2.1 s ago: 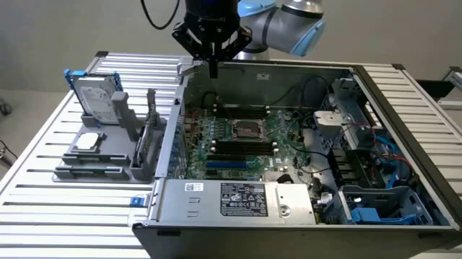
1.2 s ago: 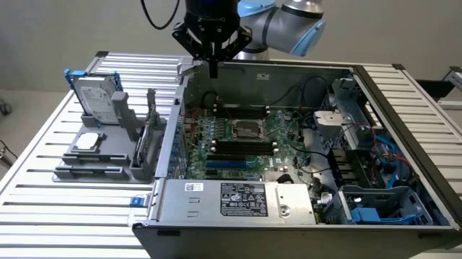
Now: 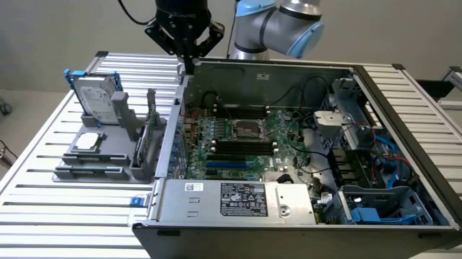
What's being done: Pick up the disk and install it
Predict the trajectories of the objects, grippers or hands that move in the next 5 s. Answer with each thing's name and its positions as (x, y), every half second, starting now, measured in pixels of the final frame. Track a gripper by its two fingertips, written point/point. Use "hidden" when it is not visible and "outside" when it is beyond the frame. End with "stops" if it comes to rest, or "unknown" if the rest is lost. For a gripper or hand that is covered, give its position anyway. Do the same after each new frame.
gripper: (194, 77)/(193, 77) (182, 75)/(182, 75) (170, 73)/(170, 73) (159, 71)/(158, 71) (147, 69)/(147, 69) (137, 67)/(136, 67) (126, 65)/(125, 65) (115, 63)/(115, 63) (104, 61)/(104, 61) (94, 59)/(94, 59) (85, 57)/(84, 57)

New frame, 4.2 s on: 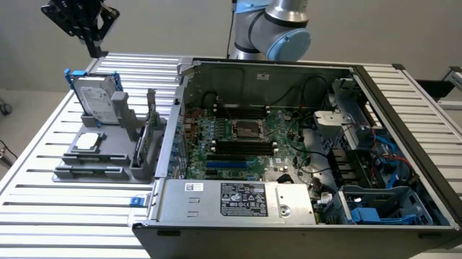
gripper: (100, 60)/(100, 60) (90, 58)/(90, 58) (81, 56)/(81, 56) (77, 55)/(76, 55) stops

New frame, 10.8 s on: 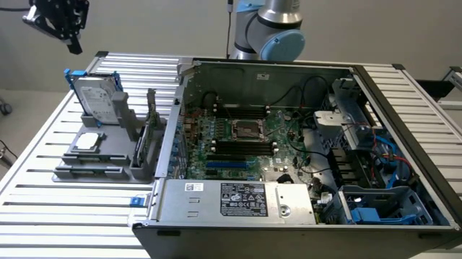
gripper: (78, 56)/(78, 56) (79, 57)/(79, 57) (79, 58)/(79, 58) (79, 59)/(79, 59) (78, 59)/(78, 59) (78, 58)/(77, 59) (80, 56)/(75, 62) (82, 55)/(73, 65) (84, 58)/(74, 69) (84, 63)/(75, 74) (85, 67)/(76, 78)

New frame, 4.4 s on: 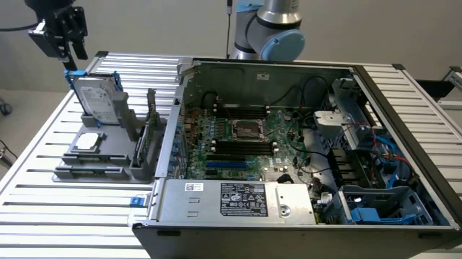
gripper: (84, 62)/(75, 73) (85, 66)/(76, 78) (86, 70)/(77, 81) (83, 73)/(75, 84) (84, 75)/(76, 87) (85, 78)/(78, 89) (87, 81)/(80, 92) (88, 84)/(81, 95) (90, 86)/(83, 98) stops

